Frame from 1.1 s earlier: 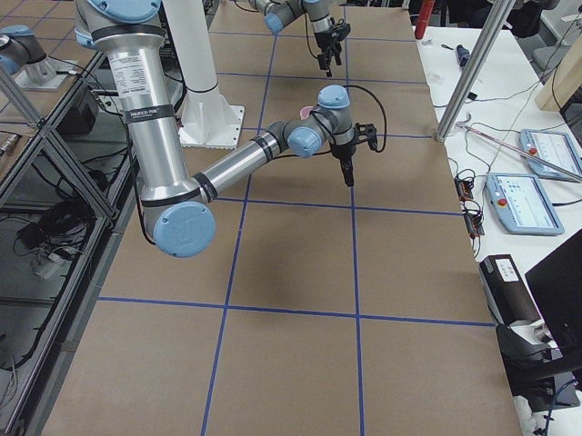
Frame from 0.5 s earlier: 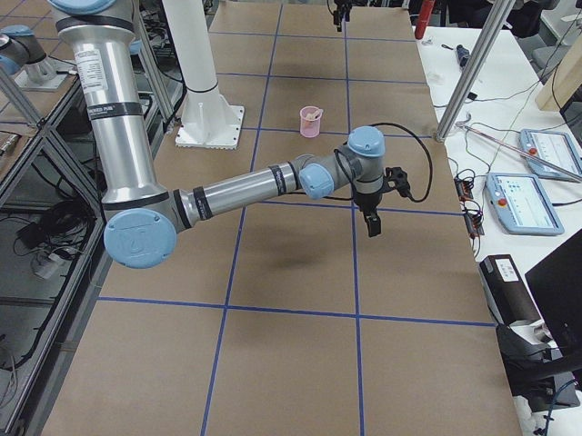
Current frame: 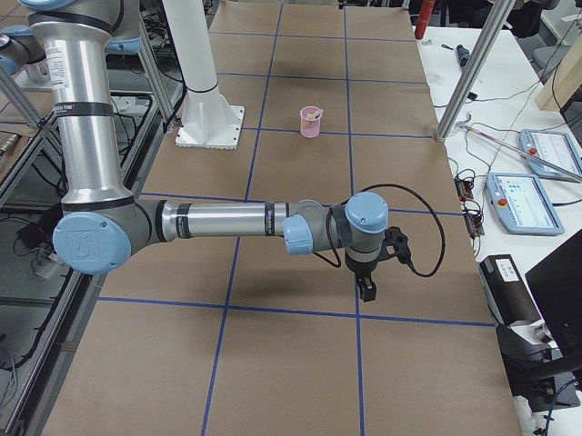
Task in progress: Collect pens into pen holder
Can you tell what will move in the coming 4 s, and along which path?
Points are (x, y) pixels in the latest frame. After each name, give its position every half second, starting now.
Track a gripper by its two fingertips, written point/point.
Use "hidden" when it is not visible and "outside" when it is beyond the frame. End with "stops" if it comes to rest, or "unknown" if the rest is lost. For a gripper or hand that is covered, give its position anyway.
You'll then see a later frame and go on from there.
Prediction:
robot's right gripper: (353, 266)/(363, 296) (343, 278)/(352, 309) (346, 278)/(351, 309) (355, 266)/(360, 297) (358, 260)/(362, 290) stops

